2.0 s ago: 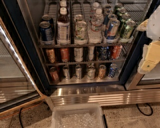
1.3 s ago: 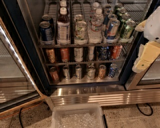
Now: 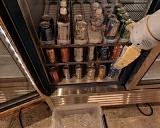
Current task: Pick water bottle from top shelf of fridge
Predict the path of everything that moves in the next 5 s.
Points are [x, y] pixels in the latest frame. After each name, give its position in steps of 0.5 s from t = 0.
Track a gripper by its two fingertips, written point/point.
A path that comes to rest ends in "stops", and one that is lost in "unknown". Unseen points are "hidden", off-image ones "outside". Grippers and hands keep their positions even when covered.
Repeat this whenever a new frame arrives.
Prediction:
robot gripper with yellow fingers: [115, 67]/[126, 27] [107, 66]/[122, 30] [100, 60]/[121, 29] [95, 55]/[120, 27] [91, 55]/[118, 29] [87, 53]/[116, 31] [86, 50]/[114, 30] [85, 48]/[111, 31] [84, 46]/[111, 29] [85, 42]/[109, 27] [85, 39]/[107, 26]

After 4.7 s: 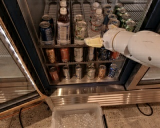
clear water bottle with white cap: [96, 26] [96, 26] [96, 26] [96, 26] [96, 26] [96, 26] [96, 26] [96, 25] [96, 25] [96, 22] [97, 20]
robot gripper with yellow fingers: [85, 40]/[108, 26] [85, 39]/[106, 26] [84, 37]/[104, 26] [86, 35]/[104, 25] [87, 32]/[103, 24] [87, 31]/[102, 24] [88, 30]/[102, 24] [88, 30]/[102, 24] [89, 29]/[102, 24] [88, 26]/[103, 21] [88, 24]/[103, 19]

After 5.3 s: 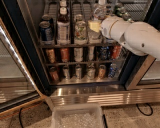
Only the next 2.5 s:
clear water bottle with white cap: [97, 19] [96, 16] [96, 16] [98, 18] [98, 21] [102, 29]
clear water bottle with white cap: [94, 21] hidden hidden hidden hidden [96, 26]
robot gripper with yellow fingers: [88, 23]/[104, 18] [86, 21]/[102, 15] [87, 21]/[103, 15] [89, 22]/[105, 17] [89, 25]/[105, 19] [92, 34]/[108, 28]

